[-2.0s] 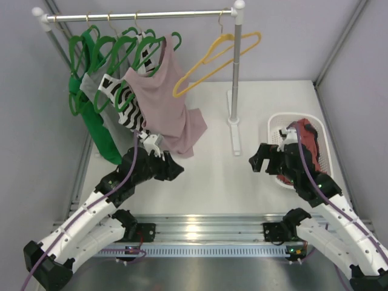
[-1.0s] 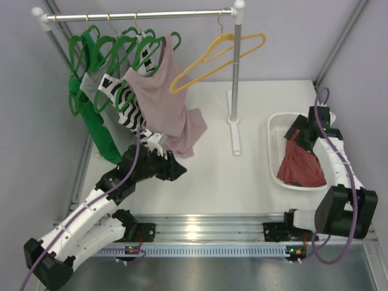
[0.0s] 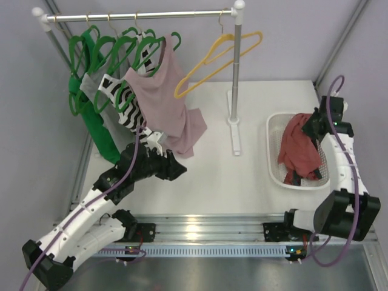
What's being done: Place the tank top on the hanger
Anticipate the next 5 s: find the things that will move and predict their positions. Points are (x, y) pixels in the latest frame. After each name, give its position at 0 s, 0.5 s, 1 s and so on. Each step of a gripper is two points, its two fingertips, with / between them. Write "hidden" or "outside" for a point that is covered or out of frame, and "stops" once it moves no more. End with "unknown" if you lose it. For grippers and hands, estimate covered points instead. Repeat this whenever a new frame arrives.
red tank top: (301, 149) (264, 111) (231, 174) (208, 194) (205, 196) (205, 196) (205, 196) (205, 196) (205, 194) (211, 184) (220, 154)
robot's left gripper: (177, 166)/(186, 169) (173, 155)/(183, 159) (167, 154)/(178, 156) (175, 161)/(185, 162) (205, 157)/(214, 160) (232, 143)/(240, 147) (236, 145)/(243, 150) (241, 147)/(242, 148) (235, 144)/(235, 144) (216, 131)/(216, 131) (187, 105)/(187, 105)
robot's right gripper: (304, 131)/(304, 131) (267, 96)/(268, 96) (212, 174)/(212, 173) (184, 211)/(187, 209) (215, 198)/(225, 197) (242, 206)/(252, 207) (240, 201)/(252, 204) (238, 199)/(250, 202) (245, 199)/(245, 199) (261, 168)/(261, 168) (282, 117)/(282, 117)

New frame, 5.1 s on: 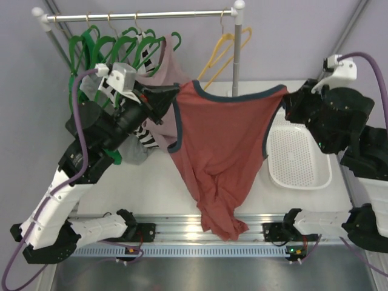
red tank top: (223, 145) (229, 121) (231, 112) (217, 159) (212, 171) stops
robot's left gripper: (178, 87)/(178, 87) (169, 59)/(169, 59) (176, 50)/(176, 50) (186, 128)/(186, 128) (182, 193)/(183, 193) (178, 179)/(184, 180) (173, 143)/(180, 146) (177, 92)/(189, 95) (193, 59)/(206, 64) (205, 65)/(216, 71) (210, 69)/(212, 70)
robot's right gripper: (286, 95)/(286, 95) (291, 55)/(291, 55) (295, 45)/(295, 46) (264, 126)/(264, 126) (238, 196)/(239, 196) (238, 194)/(246, 194) (237, 194)/(241, 194) (230, 202)/(237, 202) (234, 185)/(242, 185) (239, 184)/(247, 183) (241, 184)/(249, 184)

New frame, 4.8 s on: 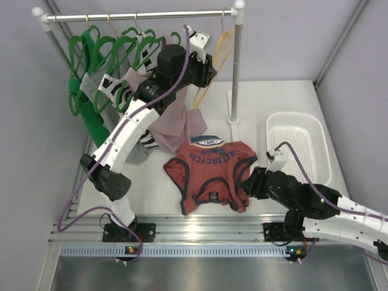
yellow hanger: (221, 59) (221, 58) (211, 53) (203, 58) (193, 87) (186, 142) (181, 168) (181, 180) (183, 186) (186, 188) (189, 187)
robot's left gripper: (208, 68)/(215, 72) (209, 67)/(209, 67) (203, 61)/(203, 61) (192, 62)/(192, 62) (180, 98)/(180, 98) (168, 155)/(168, 155) (161, 175)/(161, 175) (162, 184)/(162, 184) (167, 190)/(167, 190) (170, 191)/(170, 191) (172, 190)/(173, 190)
robot's right gripper: (240, 184)/(248, 184) (241, 185)/(249, 184) (241, 185)/(249, 184) (241, 185)/(248, 185) (239, 191)/(247, 191) (232, 197)/(240, 196) (232, 201)/(238, 200) (242, 202)/(243, 202) (247, 190)/(247, 190) (246, 182)/(246, 182) (243, 177)/(243, 177)

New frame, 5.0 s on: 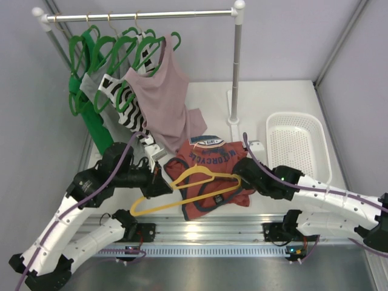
yellow hanger: (189, 187) (192, 186) (196, 182) (199, 176) (202, 174) (205, 176) (207, 173) (213, 174) (217, 174) (222, 173) (228, 174)
robot's left gripper: (172, 190)/(173, 190) (175, 189)/(175, 190) (179, 185)/(179, 185) (180, 179)/(180, 180) (185, 179)/(185, 179) (189, 180)/(189, 180) (190, 177)/(190, 177) (197, 180)/(197, 180) (200, 178)/(200, 178) (205, 178)/(205, 179) (213, 179)/(213, 179)
robot's right gripper: (243, 178)/(243, 178) (240, 169)/(240, 169) (237, 165)/(237, 165) (238, 162)/(238, 162) (238, 159)/(238, 159) (237, 157)/(237, 157) (237, 154)/(237, 154) (236, 152)/(237, 152) (237, 151)/(237, 151) (237, 149)/(238, 149) (238, 148)/(241, 147)

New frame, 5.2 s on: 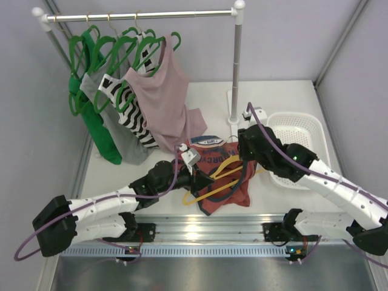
yellow hanger: (230, 174) (233, 173) (234, 173) (234, 173) (234, 173) (236, 177) (238, 178) (239, 179) stops
robot's left gripper: (214, 180)/(214, 180) (220, 178)/(220, 178) (222, 178)/(222, 178) (220, 175)/(222, 177) (209, 163)/(215, 166) (196, 164)/(203, 164) (206, 191)/(213, 191) (212, 203)/(219, 202) (217, 201)/(222, 200) (220, 202)/(223, 202) (216, 201)/(216, 201)
robot's right gripper: (238, 147)/(245, 145) (232, 148)/(242, 145) (230, 150)/(237, 147) (234, 149)/(235, 149) (235, 151)/(235, 151) (235, 153)/(235, 153) (236, 155)/(237, 155) (236, 155)/(237, 155) (236, 155)/(237, 155) (237, 155)/(237, 155) (239, 153)/(240, 153)

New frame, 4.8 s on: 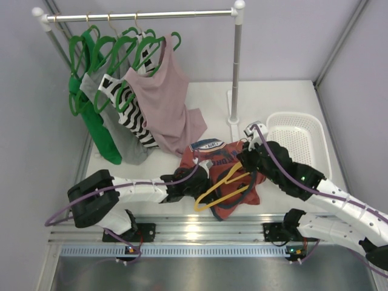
yellow hanger: (240, 178) (244, 175) (249, 171) (253, 170) (254, 169) (251, 162) (243, 150) (237, 144) (235, 146) stops
robot's left gripper: (219, 201)/(219, 201) (210, 198)/(210, 198) (203, 199)/(203, 199) (201, 196)/(201, 196) (202, 187)/(202, 187) (218, 169)/(218, 169) (220, 144)/(220, 144) (210, 127)/(214, 128) (203, 131)/(210, 135) (198, 145)/(204, 150) (202, 150)/(205, 153)
robot's right gripper: (238, 154)/(238, 154) (243, 150)/(243, 150) (251, 148)/(252, 148) (256, 146)/(257, 146) (257, 146)/(258, 146) (256, 138)/(256, 138) (250, 128)/(250, 128) (243, 120)/(243, 120) (239, 122)/(240, 122) (239, 121)/(240, 121) (238, 118)/(238, 118)

